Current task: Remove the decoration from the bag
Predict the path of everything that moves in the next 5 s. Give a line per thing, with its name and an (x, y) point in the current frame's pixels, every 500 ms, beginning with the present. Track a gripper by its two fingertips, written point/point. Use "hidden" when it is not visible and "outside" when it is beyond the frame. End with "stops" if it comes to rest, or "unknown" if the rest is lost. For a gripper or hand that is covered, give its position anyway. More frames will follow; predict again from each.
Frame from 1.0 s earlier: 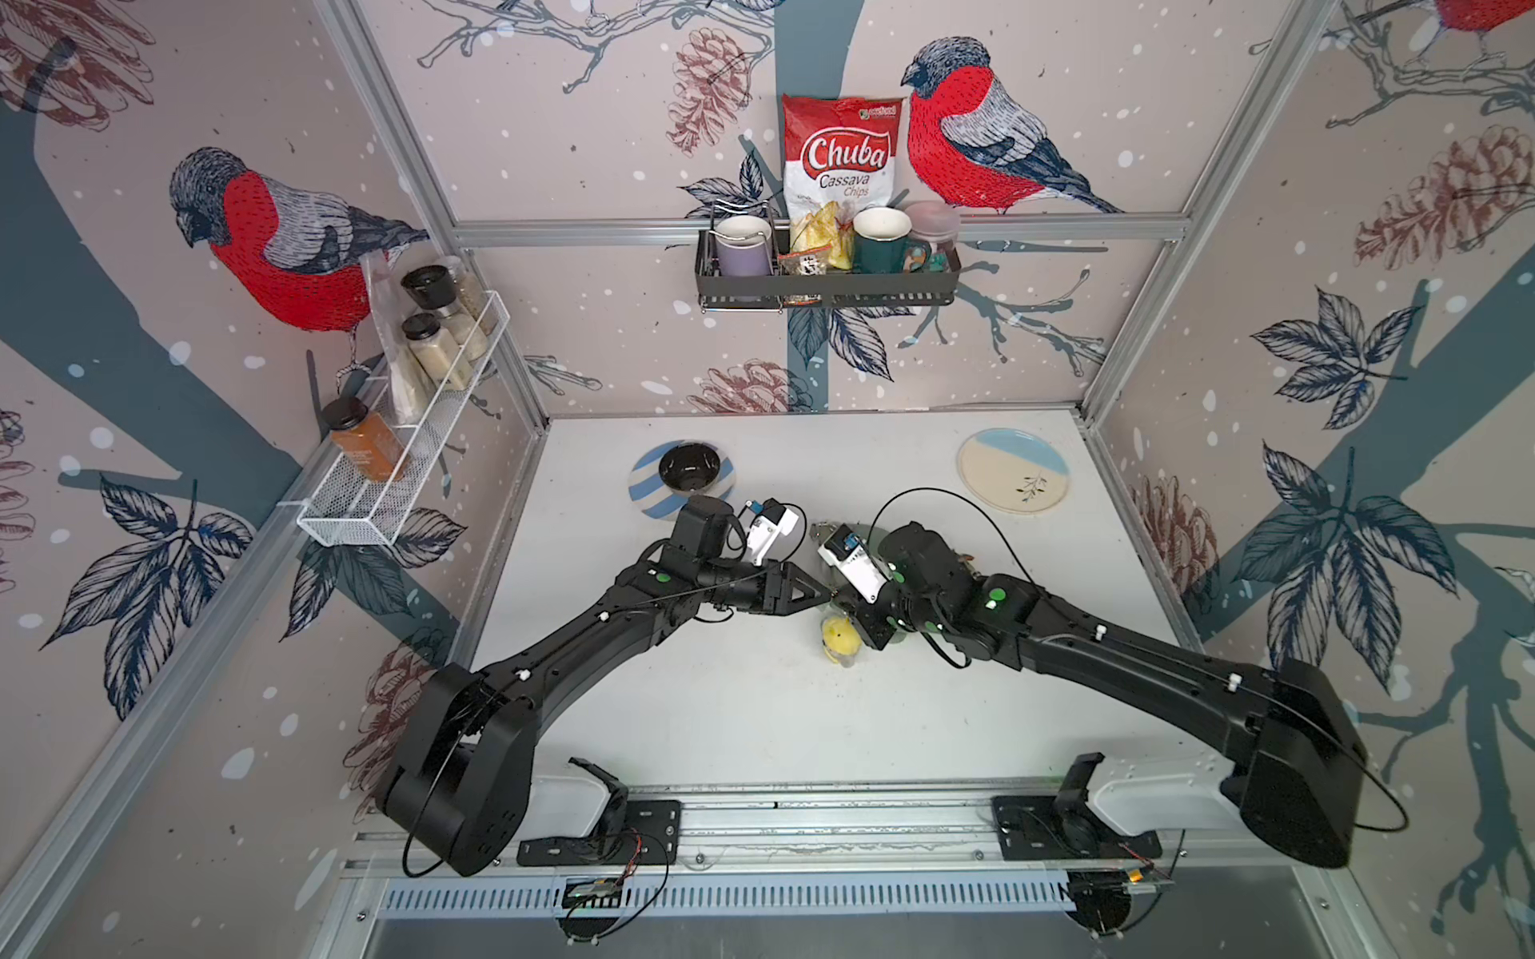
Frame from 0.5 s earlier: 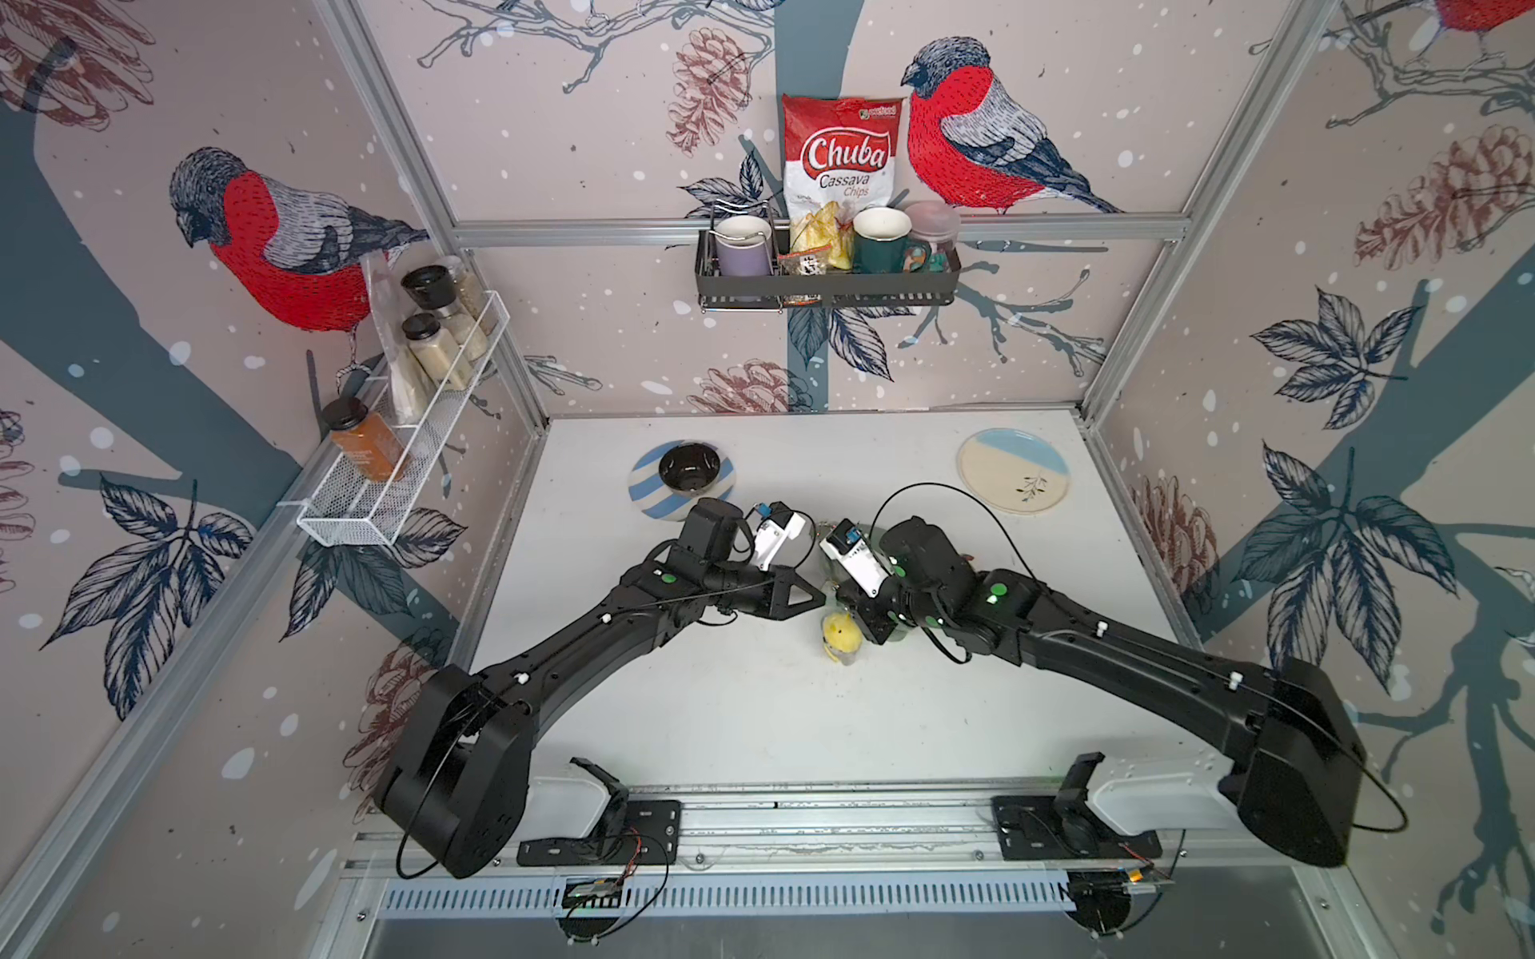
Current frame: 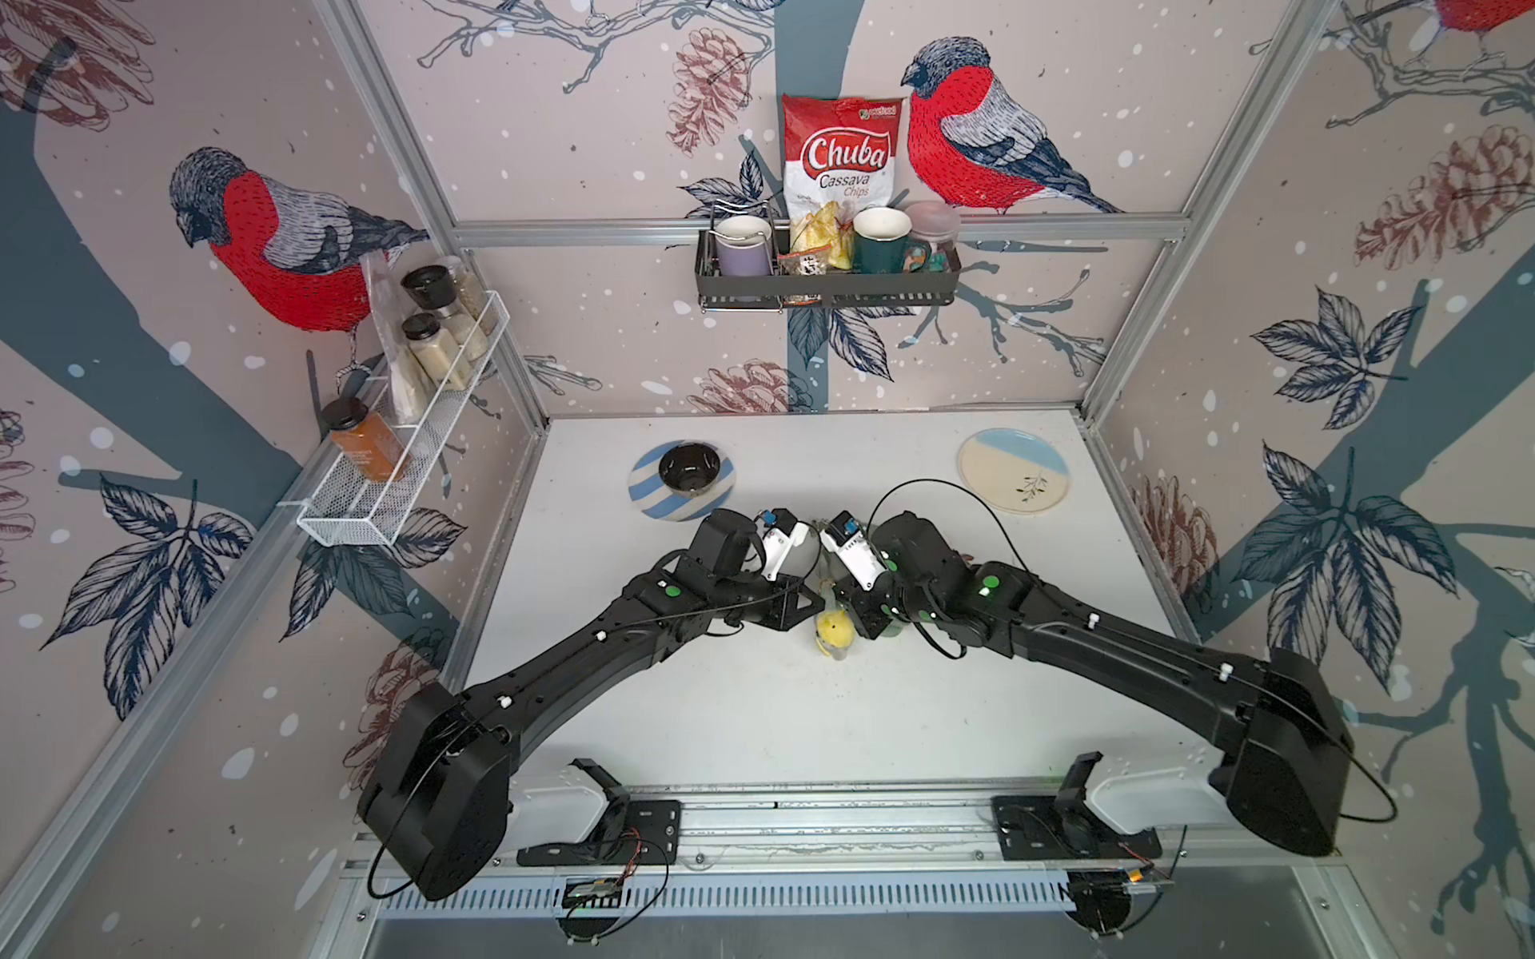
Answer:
yellow plush charm: (835, 631) (832, 626) (834, 621) (835, 617) (823, 610) (794, 608) (758, 610) (722, 613) (740, 598) (758, 608) (766, 613)
robot's left gripper: (822, 605)/(823, 606) (824, 593)/(826, 593) (794, 573)/(814, 579) (814, 579)/(826, 584) (821, 587)/(822, 587) (801, 574)/(802, 574) (711, 536)/(740, 535) (673, 530)/(706, 527) (682, 552)/(715, 546) (693, 587)/(725, 583) (729, 600)/(765, 605)
robot's right gripper: (834, 591)/(836, 589) (826, 584)/(829, 583) (825, 573)/(827, 572) (827, 576)/(829, 575) (823, 564)/(825, 563) (858, 553)/(860, 552) (773, 618)/(775, 617) (694, 606)/(713, 606) (749, 567)/(777, 568) (760, 576)/(779, 582) (754, 572)/(772, 583)

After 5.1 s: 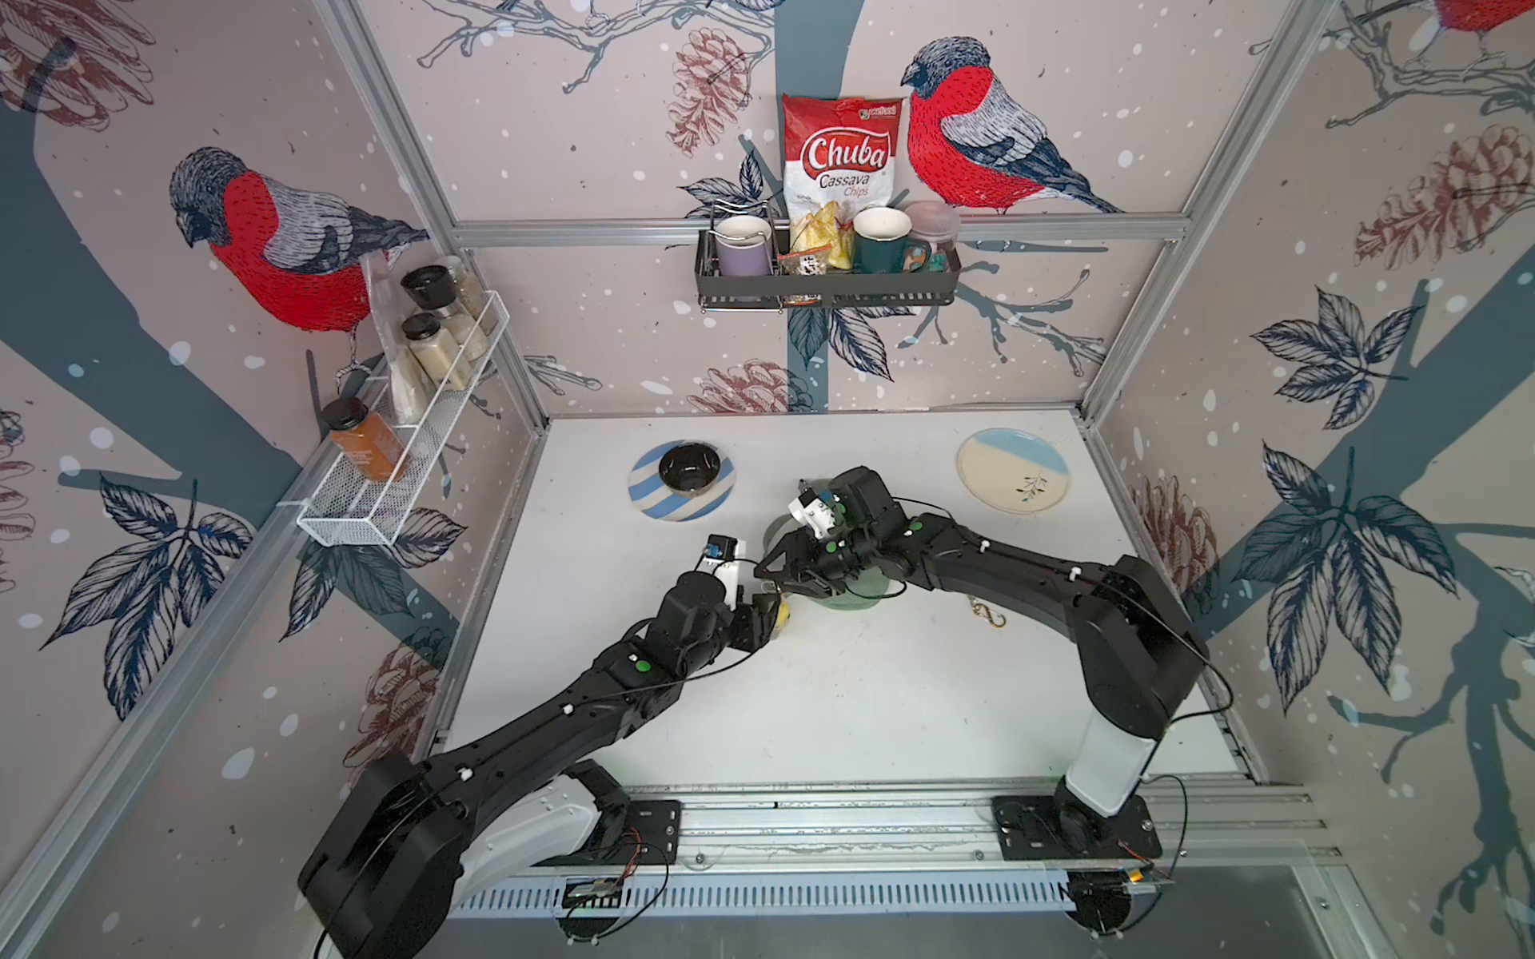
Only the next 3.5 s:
green shoulder bag: (835, 556) (834, 555) (831, 553) (825, 573) (828, 588) (830, 602) stops
yellow plush charm: (767, 614) (775, 611) hidden (728, 563) (721, 558) stops
robot's left gripper: (744, 591)/(778, 598) (770, 587)/(772, 587) (695, 560)/(735, 556) (690, 569)/(735, 565) (658, 555)/(704, 553) (560, 562)/(618, 545) (576, 562)/(634, 549) (572, 553)/(631, 539)
robot's right gripper: (755, 574)/(773, 585) (760, 564)/(782, 582) (832, 537)/(852, 547) (841, 605)/(862, 610) (908, 525)/(956, 541) (1046, 519)/(1109, 543) (1034, 535)/(1095, 557) (1028, 534)/(1088, 554)

